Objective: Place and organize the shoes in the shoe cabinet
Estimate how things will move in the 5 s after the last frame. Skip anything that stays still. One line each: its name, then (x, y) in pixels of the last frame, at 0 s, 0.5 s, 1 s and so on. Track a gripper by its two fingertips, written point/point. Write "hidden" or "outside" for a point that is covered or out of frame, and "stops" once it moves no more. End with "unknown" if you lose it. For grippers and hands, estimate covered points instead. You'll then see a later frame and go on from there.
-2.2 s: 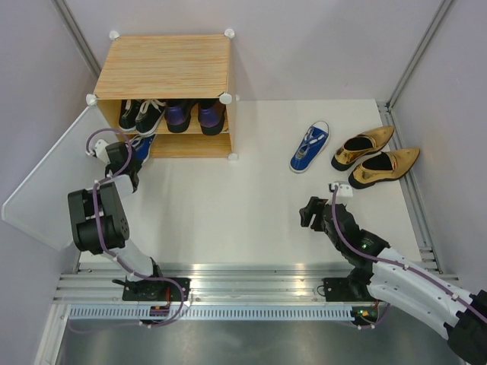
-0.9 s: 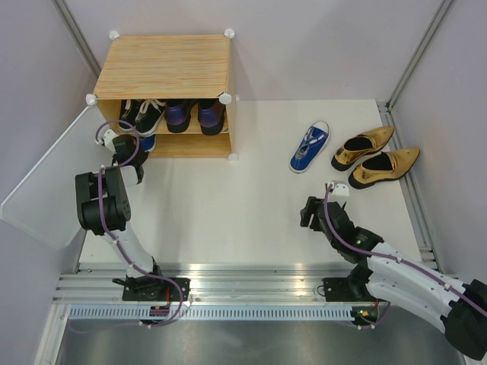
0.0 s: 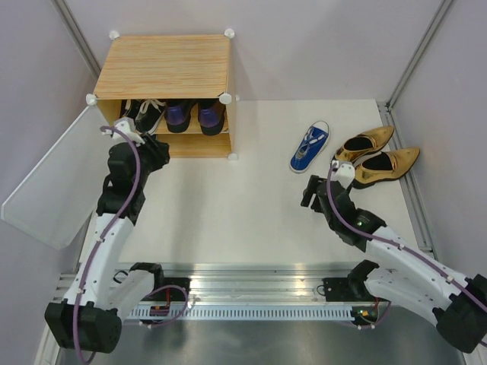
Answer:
blue canvas sneaker: (310, 147) (310, 147) (310, 147) (296, 162) (269, 187) (249, 201) (244, 205) stops
robot's left gripper: (157, 149)/(167, 145) (176, 160)/(191, 161) (177, 160)/(193, 162) (176, 160)/(193, 162) (173, 160)/(190, 161) (166, 159)/(189, 160) (185, 162)/(210, 170) (228, 198)/(247, 215) (232, 197)/(249, 214) (237, 206)/(245, 215) (240, 210)/(240, 210)
robot's right gripper: (305, 191)/(327, 195) (300, 160)/(322, 167) (297, 157)/(309, 160) (298, 164)/(298, 164) (261, 200)/(261, 200) (225, 194)/(236, 191) (267, 186)/(290, 185) (295, 198)/(317, 200) (298, 201)/(321, 201) stops

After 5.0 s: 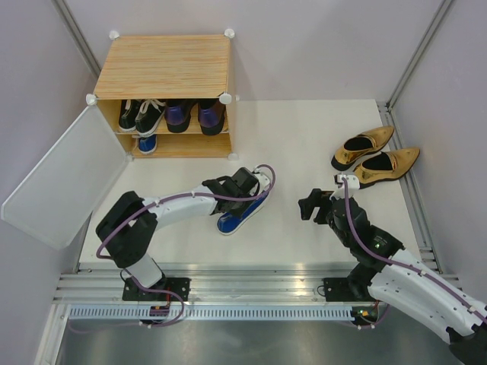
blue canvas sneaker: (244, 206) (207, 183) (185, 177) (170, 156) (167, 148) (167, 148) hidden (167, 148) (167, 148) (168, 145) (167, 139)
robot's left gripper: (240, 210)/(240, 210) (204, 188)/(204, 188) (179, 181)/(179, 181) (168, 159)/(168, 159) (164, 147)/(164, 147) (157, 143)/(174, 143) (151, 156)/(172, 153) (148, 168)/(166, 163) (161, 165)/(161, 165) (164, 158)/(164, 158) (162, 149)/(162, 149)

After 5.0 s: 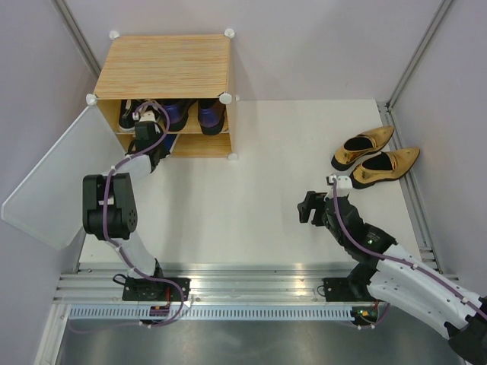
robot's left gripper: (162, 150)/(162, 150) (160, 149)/(160, 149) (153, 149)/(153, 149) (156, 150)/(156, 150) (162, 148)/(162, 148) (160, 150)/(166, 147) (163, 159)/(175, 152) (161, 159)/(173, 153) (166, 171)/(178, 169) (171, 176)/(186, 176) (171, 178)/(187, 179)
robot's right gripper: (299, 205)/(321, 204) (299, 205)/(322, 204) (299, 205)/(322, 204) (299, 205)/(321, 204) (299, 203)/(321, 203) (299, 204)/(321, 203) (299, 204)/(321, 203) (290, 204)/(295, 204) (296, 174)/(313, 176) (335, 144)/(355, 154) (339, 140)/(356, 144)

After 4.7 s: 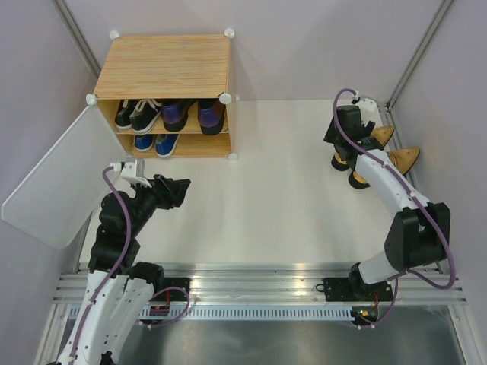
gold loafer: (361, 148) (358, 148) (332, 156) (287, 173) (266, 183) stops
robot's left gripper: (173, 178)/(188, 179) (171, 179)/(187, 179) (168, 179)/(185, 179) (165, 178)/(182, 177) (172, 180)/(192, 180) (214, 194)/(236, 202) (237, 199)/(260, 208) (255, 194)/(278, 202) (256, 195)/(278, 200) (256, 196)/(276, 201) (254, 197)/(274, 201)
robot's right gripper: (336, 135)/(356, 142) (332, 146)/(345, 149) (324, 156)/(324, 156) (254, 196)/(259, 195) (259, 171)/(283, 170) (297, 186)/(324, 188) (305, 188)/(331, 190) stops

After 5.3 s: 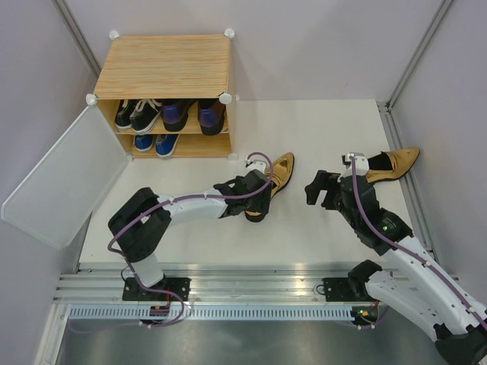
gold loafer: (270, 186) (232, 190) (207, 192) (198, 191) (194, 186) (196, 186) (201, 183) (204, 185) (208, 189) stops
robot's left gripper: (247, 202)/(265, 205) (214, 210)/(233, 212) (187, 212)/(205, 210) (181, 205)/(199, 201) (179, 201)/(195, 195) (182, 200)/(195, 193) (182, 197)/(195, 190) (191, 204)/(205, 199) (195, 212)/(216, 207) (195, 205)/(219, 203) (197, 206)/(218, 205)

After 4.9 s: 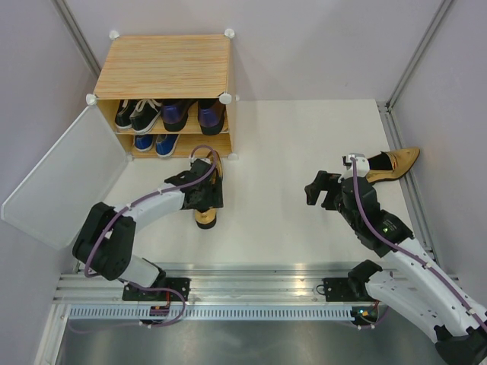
gold loafer: (208, 189) (208, 189) (206, 186) (205, 183) (201, 170) (198, 158) stops
robot's left gripper: (196, 206)/(219, 205) (198, 206)/(215, 206) (195, 206)/(212, 203) (194, 200)/(211, 198) (188, 167)/(203, 165) (186, 163)/(206, 161) (182, 155)/(204, 153) (185, 183)/(204, 180) (188, 187)/(208, 184) (188, 177)/(207, 174) (190, 177)/(204, 175)

